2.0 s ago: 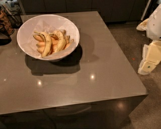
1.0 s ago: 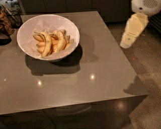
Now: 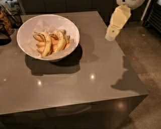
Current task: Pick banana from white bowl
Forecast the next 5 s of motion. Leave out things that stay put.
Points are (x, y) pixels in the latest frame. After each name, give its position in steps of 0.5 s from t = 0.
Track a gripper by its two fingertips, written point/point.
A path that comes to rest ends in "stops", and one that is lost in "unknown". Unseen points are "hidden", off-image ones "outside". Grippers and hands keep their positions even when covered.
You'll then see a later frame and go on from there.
robot gripper: (109, 39)/(115, 15) (93, 41)/(99, 16) (77, 44)/(84, 18) (73, 38)/(82, 17) (70, 31)/(80, 16) (69, 30)/(81, 17) (72, 31)/(84, 17) (69, 32)/(82, 18) (65, 33)/(77, 19) (55, 40)/(72, 24) (52, 43)/(71, 27)

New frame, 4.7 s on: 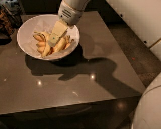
robot gripper: (51, 45)/(70, 27) (53, 42)/(72, 26) (53, 41)/(72, 27) (52, 41)/(70, 28) (51, 42)/(69, 29) (51, 42)/(68, 30) (52, 42)/(67, 31) (52, 43)/(66, 32) (53, 43)/(65, 34) (54, 43)/(63, 37) (56, 43)/(62, 37)

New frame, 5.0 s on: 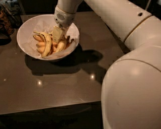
brown-spotted yellow banana: (61, 40) (61, 40) (65, 40) (69, 38) (72, 34) (72, 31) (72, 28) (71, 27) (70, 31) (73, 38) (74, 43)
long-stemmed yellow banana: (47, 43) (47, 43) (49, 42) (52, 42) (53, 41) (52, 43) (51, 44) stops
robot gripper: (56, 43)/(62, 37) (57, 42)/(62, 37) (60, 40)/(65, 35) (65, 38)/(69, 32) (67, 35)/(72, 29) (67, 32)/(72, 26) (68, 29)/(72, 24) (67, 29)/(70, 23) (66, 33)/(70, 27) (68, 39)/(72, 33) (70, 44)/(74, 38)

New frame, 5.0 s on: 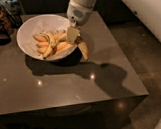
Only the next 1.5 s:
brown-spotted yellow banana: (74, 43) (78, 44) (77, 43) (78, 51)
robot gripper: (70, 44)/(74, 38) (73, 45)/(76, 38) (72, 45)/(75, 38) (73, 53)/(76, 46)

